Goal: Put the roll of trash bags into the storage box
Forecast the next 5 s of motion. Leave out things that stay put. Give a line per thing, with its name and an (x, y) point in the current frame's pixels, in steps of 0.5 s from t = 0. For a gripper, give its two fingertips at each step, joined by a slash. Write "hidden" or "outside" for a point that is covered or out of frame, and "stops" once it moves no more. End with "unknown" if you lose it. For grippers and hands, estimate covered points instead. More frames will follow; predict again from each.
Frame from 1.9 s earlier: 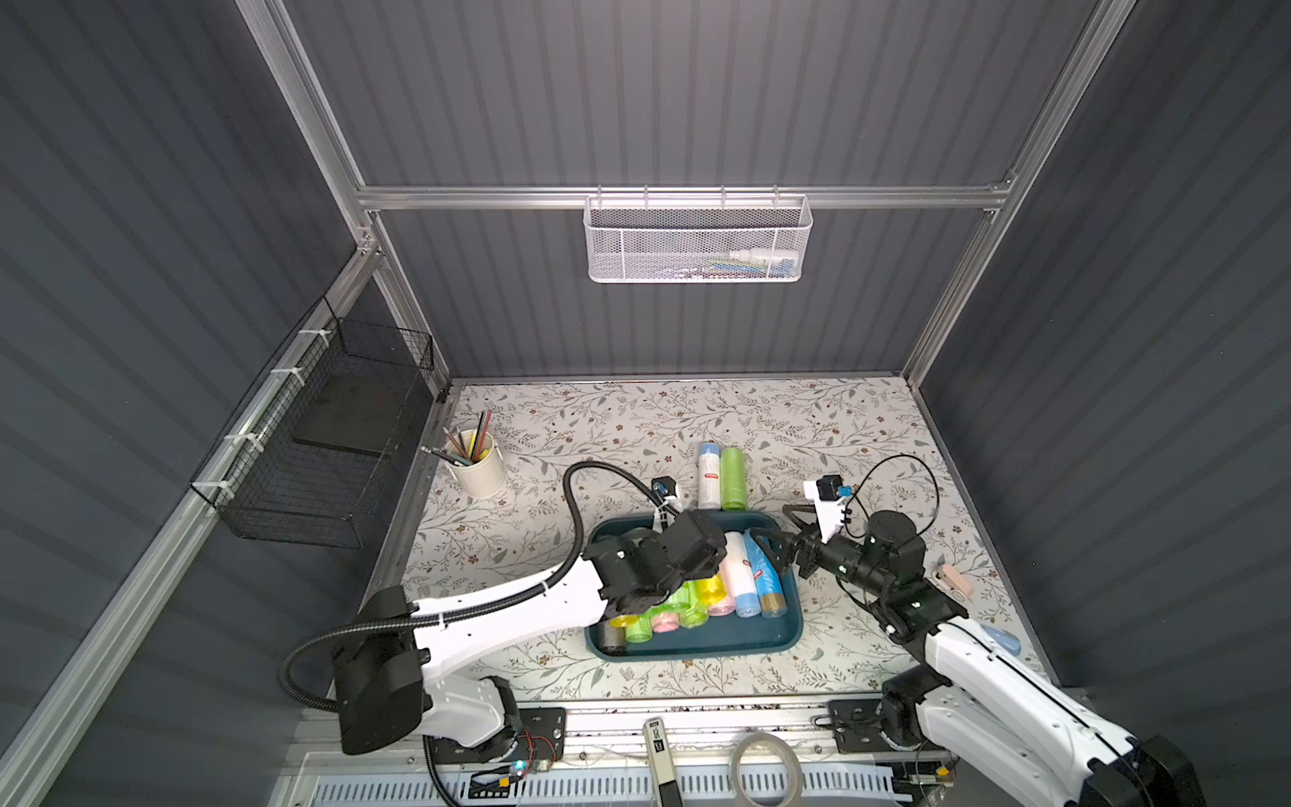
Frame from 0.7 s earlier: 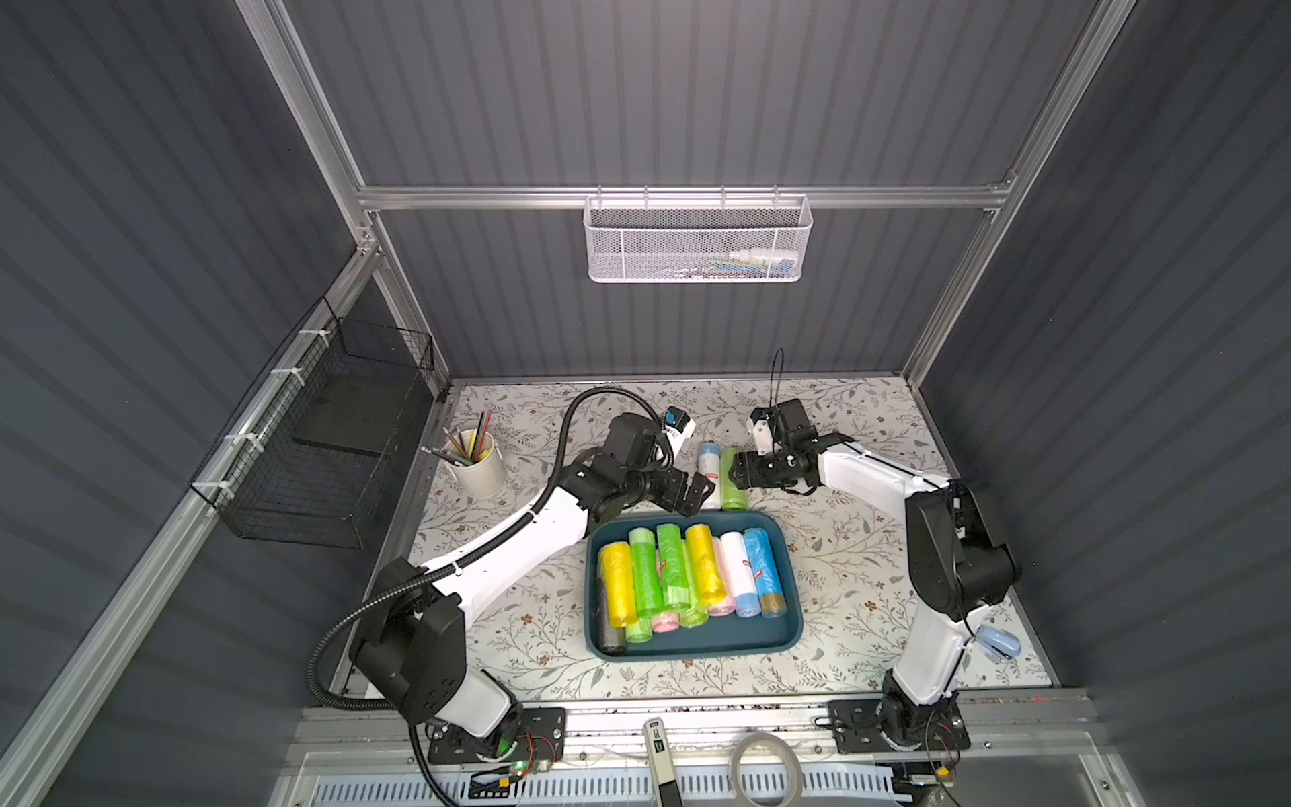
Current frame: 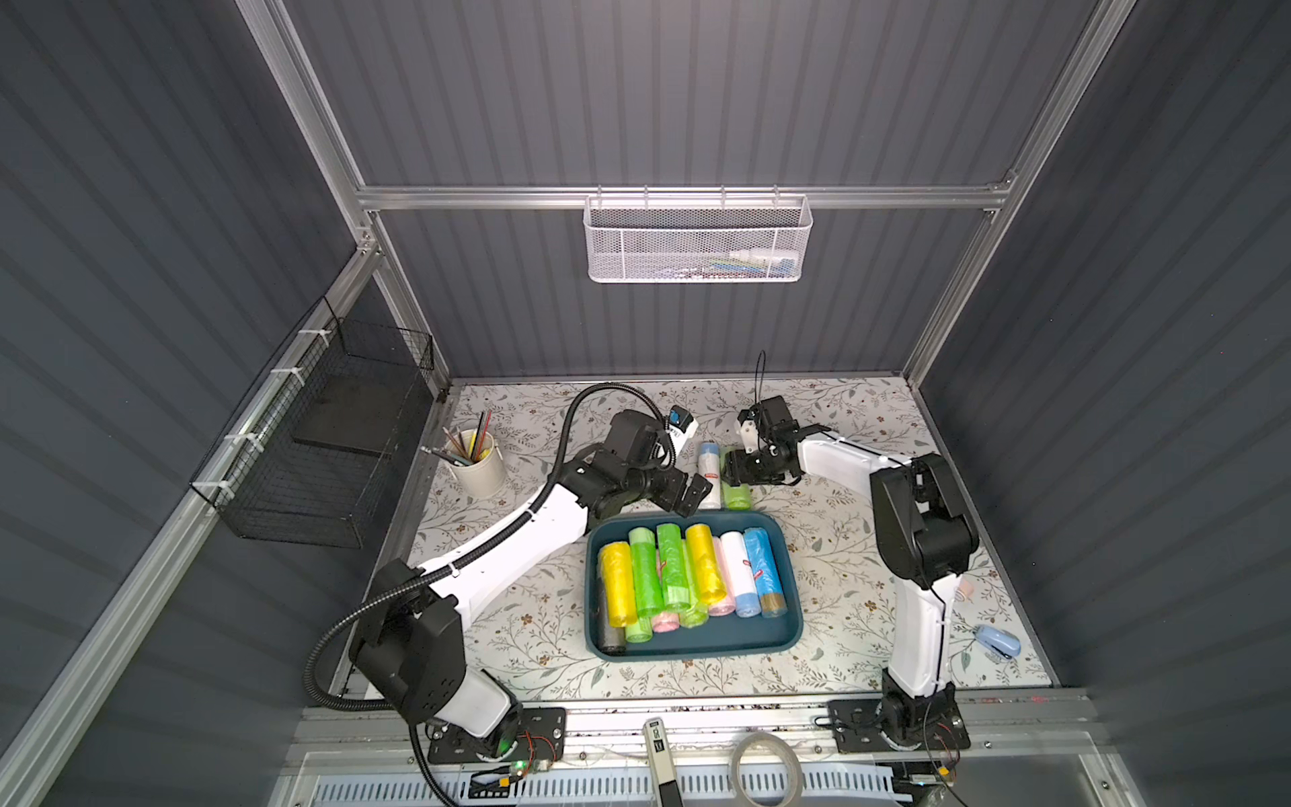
light green trash bag roll: (736, 478) (761, 476) (775, 462) (788, 452) (786, 473) (770, 508) (751, 538) (742, 554) stops
left gripper: (696, 510)/(712, 484) (684, 508)/(700, 482) (688, 511)/(704, 484) (692, 513)/(709, 487) (682, 534)/(705, 511) (658, 567)/(686, 542) (645, 583)/(675, 555) (649, 592)/(687, 568) stops
right gripper: (726, 480)/(726, 466) (752, 480)/(752, 466) (767, 466)/(766, 453) (780, 457)/(777, 444) (777, 479)/(773, 465) (761, 514)/(757, 501) (742, 545)/(738, 532) (733, 558)/(729, 546) (729, 562)/(725, 550) stops

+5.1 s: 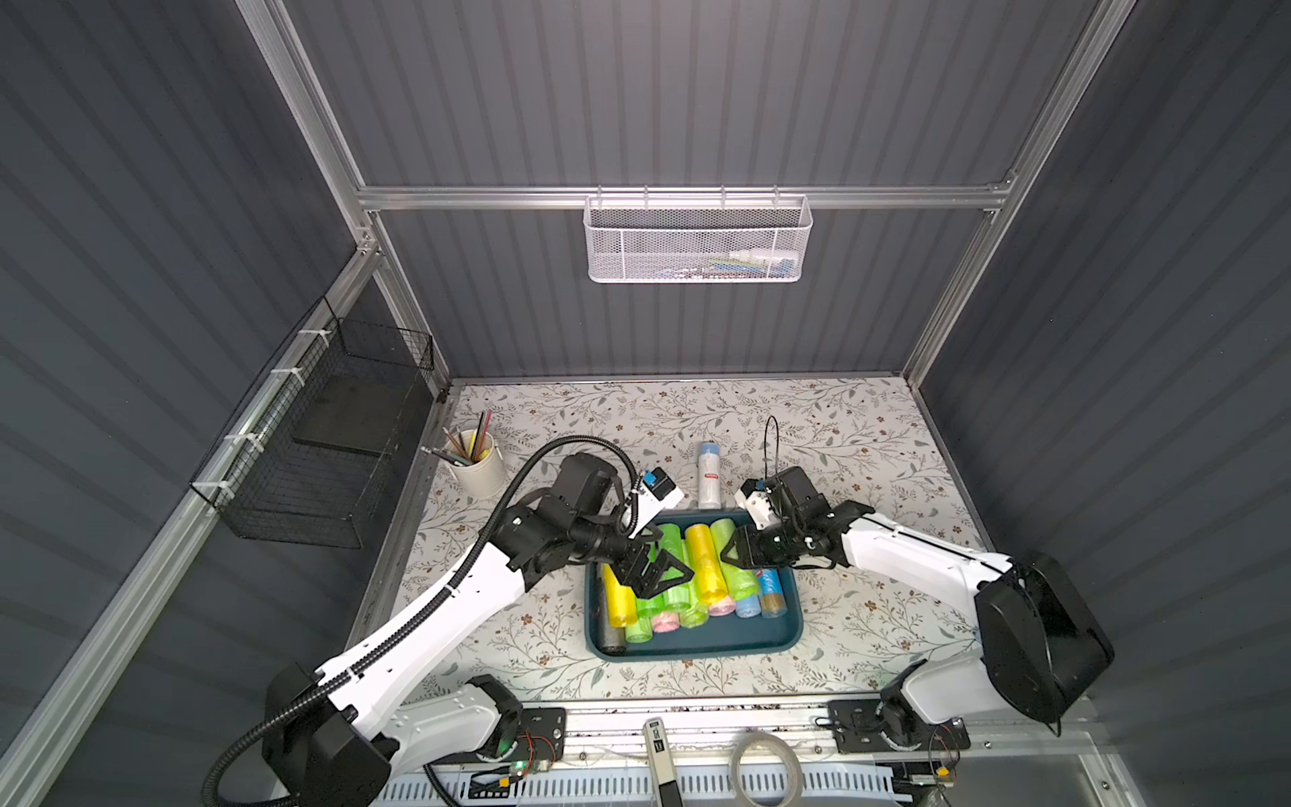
white trash bag roll with blue end: (708, 474) (708, 474) (708, 474) (708, 474) (708, 474) (708, 474) (711, 474) (720, 472) (731, 466) (754, 443) (771, 465)
left gripper: (652, 595)/(694, 573) (652, 595)/(694, 573) (652, 595)/(694, 573) (652, 595)/(694, 573) (634, 574)/(664, 541) (630, 569)/(658, 535) (629, 569)/(658, 535) (629, 569)/(658, 535) (629, 569)/(658, 535) (631, 571)/(660, 537) (636, 578)/(669, 546)
right gripper: (722, 563)/(718, 551) (724, 563)/(719, 550) (730, 563)/(724, 545) (726, 547)/(718, 527) (714, 504)/(707, 480) (702, 485)/(699, 463) (702, 481)/(701, 463) (712, 475)/(710, 461) (723, 468)/(721, 454) (746, 445)/(742, 431) (761, 467)/(756, 453)

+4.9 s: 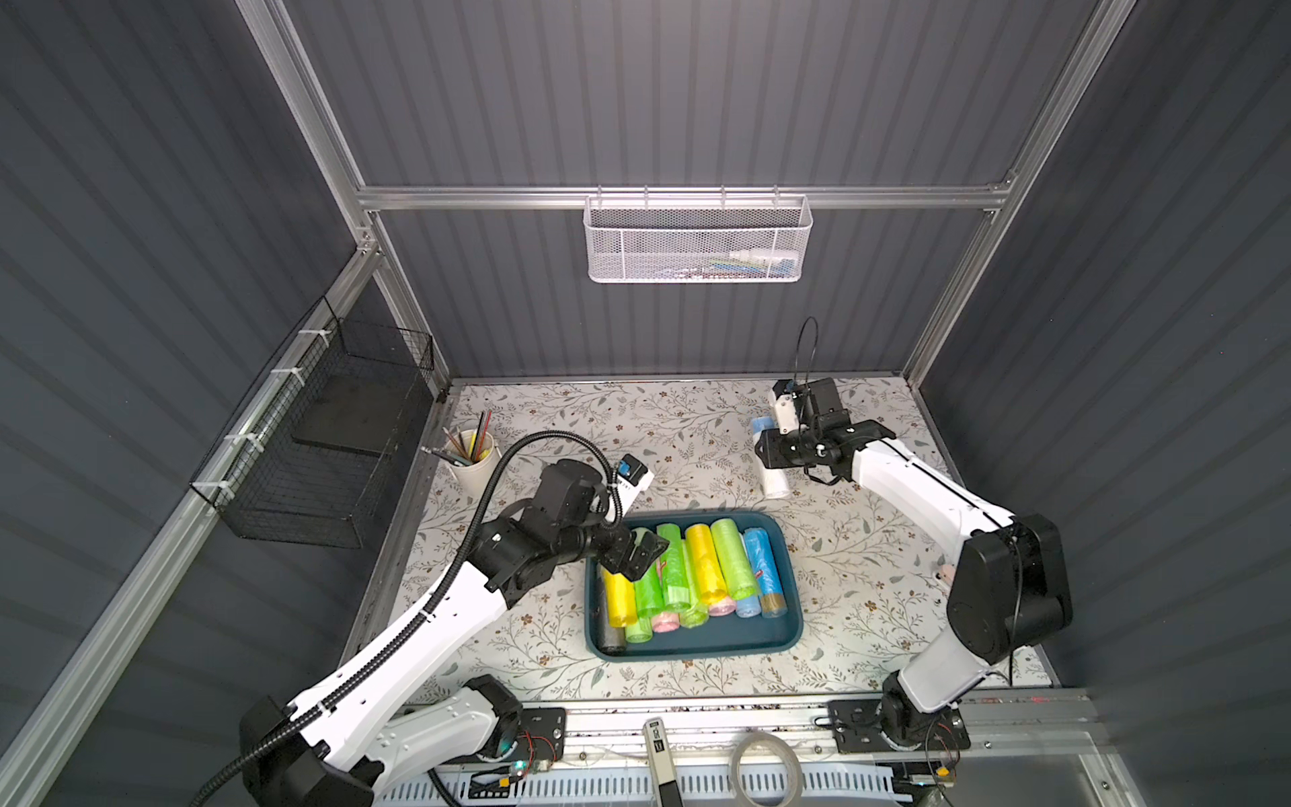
white trash bag roll with blue end: (771, 458) (771, 493) (772, 528) (769, 541) (766, 550) stops
right gripper: (761, 460)/(756, 446) (761, 495)/(756, 481) (762, 530)/(756, 516) (759, 543)/(753, 529) (755, 551)/(749, 537) (752, 557)/(746, 543) stops

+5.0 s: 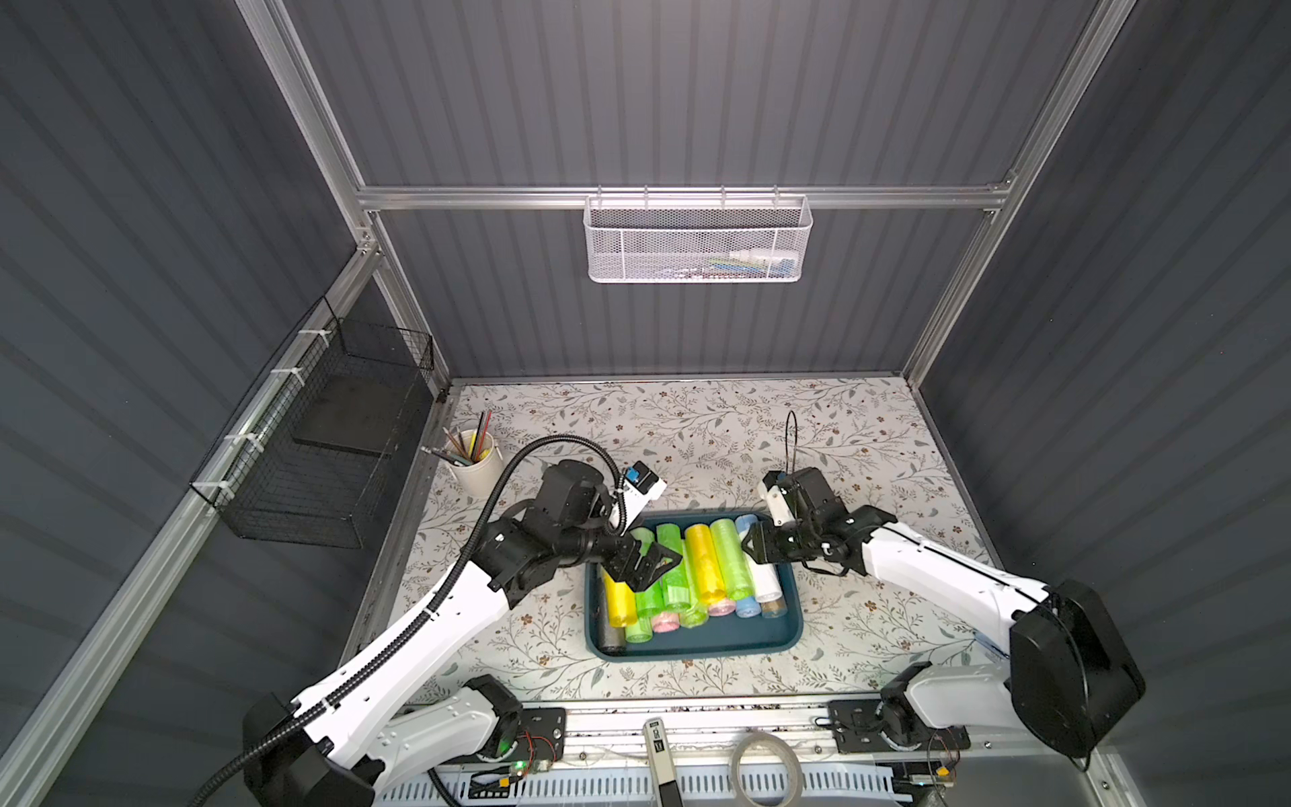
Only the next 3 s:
left gripper: (639, 587)/(680, 557) (641, 587)/(681, 557) (635, 580)/(671, 547) (625, 567)/(654, 531) (577, 542)/(604, 517) (529, 518)/(554, 503) (490, 498)/(514, 492)
right gripper: (750, 561)/(740, 543) (753, 557)/(742, 534) (778, 545)/(769, 515) (817, 529)/(813, 488) (827, 523)/(829, 485) (837, 517)/(845, 481) (845, 512)/(857, 478)

